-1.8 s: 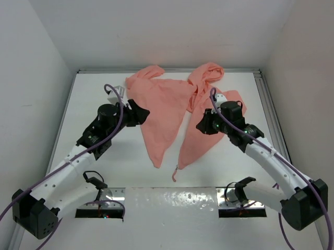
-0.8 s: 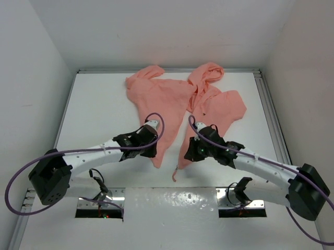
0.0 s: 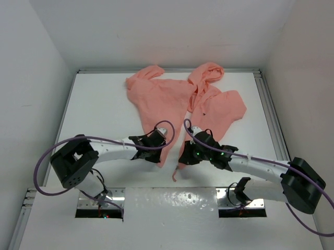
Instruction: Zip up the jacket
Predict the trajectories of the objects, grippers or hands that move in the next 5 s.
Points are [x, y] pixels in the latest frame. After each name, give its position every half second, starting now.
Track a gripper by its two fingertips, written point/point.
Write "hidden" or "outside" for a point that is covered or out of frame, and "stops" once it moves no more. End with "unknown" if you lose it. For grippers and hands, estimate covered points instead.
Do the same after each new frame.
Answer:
robot's left gripper: [157, 160]/[158, 160] [163, 140]/[165, 140] [163, 132]/[165, 132] [165, 134]/[166, 134] [166, 135]/[167, 135] [167, 136]/[168, 136] [165, 134]/[170, 132] [168, 132]/[171, 131] [169, 130]/[169, 130] [165, 127]/[166, 127] [163, 128]/[163, 128]
robot's right gripper: [179, 161]/[180, 160] [175, 151]/[175, 151] [165, 142]/[171, 144] [165, 140]/[168, 141] [168, 137]/[170, 138] [171, 135]/[171, 135] [173, 130]/[173, 130] [171, 130]/[171, 130] [170, 129]/[170, 129] [170, 129]/[175, 132] [168, 126]/[171, 127]

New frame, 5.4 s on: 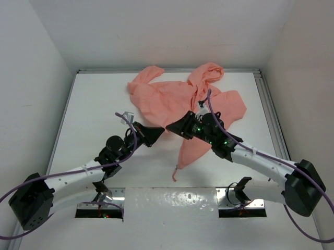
robot's left gripper: [163, 128]/[164, 128] [164, 129]/[167, 130] [164, 127]/[167, 127] [165, 126]/[167, 127] [167, 126]/[169, 127] [167, 126]/[167, 126] [157, 120]/[158, 120] [161, 122]/[161, 122] [163, 123]/[163, 123] stops
robot's right gripper: [167, 127]/[169, 128] [170, 123]/[170, 123] [173, 117]/[173, 117] [170, 122]/[170, 122] [167, 124]/[167, 124] [166, 122]/[166, 122] [172, 118]/[175, 118] [172, 123]/[174, 123] [164, 119]/[165, 119] stops

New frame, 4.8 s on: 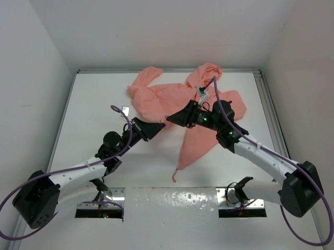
robot's right gripper: [167, 118]/[169, 118] [163, 122]/[164, 122] [163, 122]/[164, 122] [165, 121]/[165, 121] [165, 122]/[165, 122] [166, 122]/[166, 122] [167, 124]/[171, 124] [163, 122]/[166, 123] [163, 119]/[163, 119] [160, 114]/[160, 114] [161, 119]/[161, 119]

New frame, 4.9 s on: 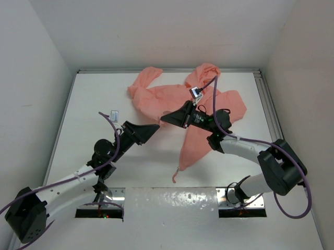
robot's right gripper: [161, 117]/[161, 117] [161, 120]/[161, 120] [161, 121]/[161, 121] [161, 121]/[161, 121] [161, 121]/[161, 121] [169, 124]/[174, 125] [181, 160]/[181, 160] [183, 171]/[189, 170] [183, 166]/[189, 166] [180, 165]/[188, 164] [181, 163]/[182, 163]

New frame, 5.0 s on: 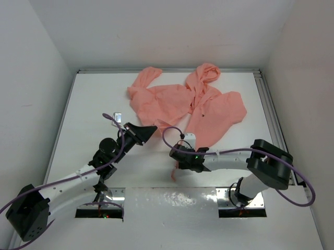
salmon pink jacket: [188, 109] [187, 109] [187, 112] [187, 115] [186, 117] stops
robot's left gripper: [155, 126]/[156, 126] [158, 128]/[158, 128] [159, 126]/[159, 126] [160, 125]/[160, 125] [148, 125]/[148, 126] [150, 129]/[150, 129] stops
robot's right gripper: [181, 163]/[182, 163] [178, 153]/[178, 153] [174, 134]/[174, 134] [174, 135]/[174, 134] [181, 165]/[181, 165] [183, 167]/[192, 166] [189, 173]/[193, 172] [188, 177]/[192, 175] [188, 177]/[190, 176] [186, 178]/[186, 178] [168, 157]/[168, 157]

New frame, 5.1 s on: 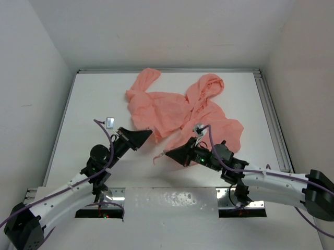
robot's left gripper: [150, 130]/[151, 130] [152, 130]/[153, 130] [154, 131]/[154, 131] [155, 132]/[155, 132] [155, 132]/[155, 133] [155, 134]/[155, 134] [155, 133]/[155, 134] [156, 134]/[156, 134] stops
robot's right gripper: [166, 153]/[166, 153] [163, 142]/[163, 142] [163, 141]/[163, 141] [163, 141]/[163, 141] [162, 140]/[162, 140] [162, 139]/[162, 139] [162, 139]/[162, 139] [162, 139]/[162, 139] [161, 139]/[161, 139] [161, 137]/[161, 137] [160, 135]/[160, 135]

